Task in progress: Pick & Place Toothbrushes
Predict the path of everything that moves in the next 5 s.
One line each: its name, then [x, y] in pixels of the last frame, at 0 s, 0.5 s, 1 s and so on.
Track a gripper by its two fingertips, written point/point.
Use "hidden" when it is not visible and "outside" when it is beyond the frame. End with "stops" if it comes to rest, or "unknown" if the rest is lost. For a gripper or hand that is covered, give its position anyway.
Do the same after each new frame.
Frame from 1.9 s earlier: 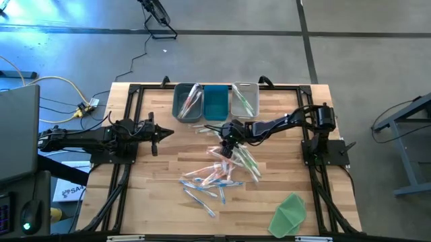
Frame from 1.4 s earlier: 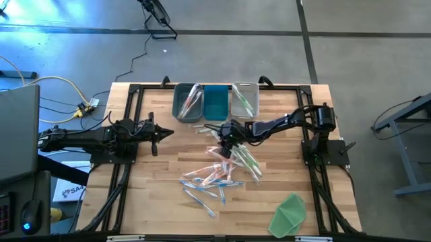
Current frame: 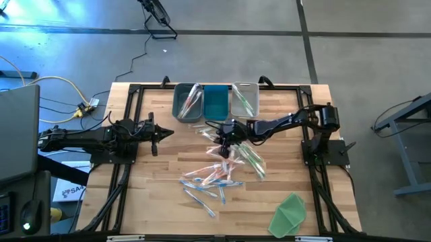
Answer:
wrapped green toothbrush: [222, 142] [225, 128] [234, 93] [232, 90] [237, 86] [239, 86] [243, 89] [246, 91] [244, 89] [243, 88] [238, 88]
robot's left gripper: [174, 132]/[174, 132] [174, 131]/[174, 132] [173, 126]/[173, 127] [173, 124]/[173, 124] [171, 120]/[171, 120] stops
robot's right gripper: [214, 141]/[214, 141] [218, 125]/[219, 124] [226, 88]/[227, 88] [224, 86]/[224, 86] [230, 79]/[230, 79] [233, 78]/[233, 77] [238, 82]/[239, 82] [242, 83]/[242, 83] [239, 83]/[239, 83] [238, 81]/[238, 81] [229, 84]/[230, 83]

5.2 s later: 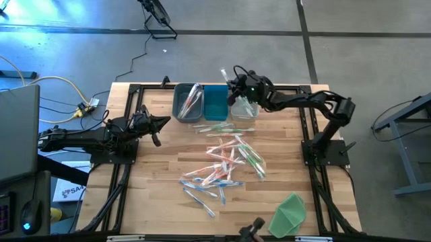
wrapped green toothbrush: [236, 88] [239, 91] [241, 92] [243, 93] stops
robot's right gripper: [228, 82]/[228, 81] [232, 85]/[233, 85] [238, 84]/[239, 84] [239, 84]/[239, 84] [239, 85]/[240, 85] [237, 86]/[241, 83] [235, 85]/[239, 82] [240, 88]/[243, 85] [254, 96]/[255, 94] [253, 98]/[253, 98] [255, 102]/[255, 102]

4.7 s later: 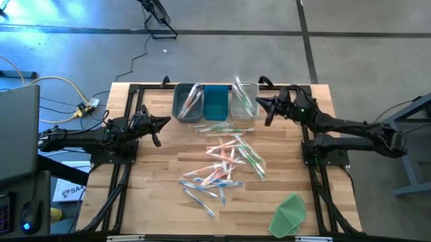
robot's right gripper: [256, 99]/[256, 99] [255, 103]/[255, 102] [255, 103]/[255, 103] [255, 104]/[255, 104] [252, 113]/[252, 113] [251, 121]/[251, 121] [248, 144]/[248, 144] [246, 144]/[246, 144] [245, 132]/[245, 132] [254, 122]/[254, 122] [255, 118]/[255, 118]

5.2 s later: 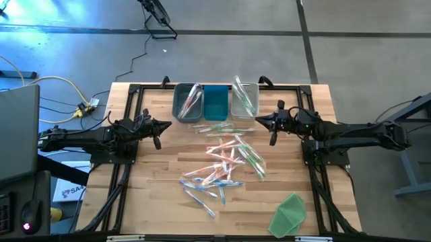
robot's left gripper: [172, 123]/[172, 123] [172, 123]/[172, 123] [172, 122]/[172, 122] [176, 123]/[176, 123] [188, 125]/[188, 125] [203, 126]/[203, 126] [207, 125]/[207, 125] [211, 133]/[211, 133] stops
robot's right gripper: [255, 118]/[255, 118] [259, 107]/[259, 107] [264, 96]/[264, 96] [266, 92]/[266, 92] stops

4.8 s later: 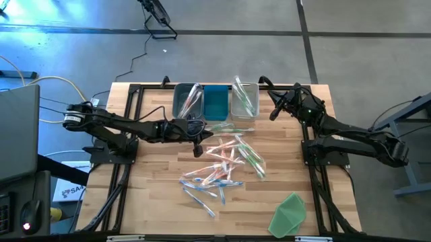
robot's left gripper: [213, 134]/[213, 134] [213, 134]/[213, 135] [212, 137]/[212, 137] [213, 135]/[214, 141] [218, 144]/[218, 149] [220, 125]/[220, 131] [218, 144]/[218, 149] [220, 155]/[220, 159] [221, 154]/[220, 159] [220, 153]/[220, 158] [218, 156]/[218, 160]

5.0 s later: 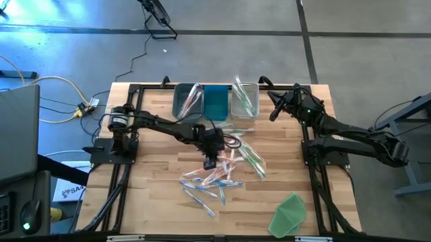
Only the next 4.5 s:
wrapped orange toothbrush: [224, 147] [224, 149] [223, 149] [216, 134] [204, 105] [193, 90] [189, 93] [188, 97] stops
robot's left gripper: [218, 156]/[218, 160] [218, 157]/[218, 161] [218, 158]/[218, 159] [211, 139]/[211, 139] [199, 108]/[199, 108] [184, 83]/[185, 83] [186, 92]/[186, 92] [182, 99]/[183, 99] [181, 103]/[182, 103] [180, 103]/[183, 104]

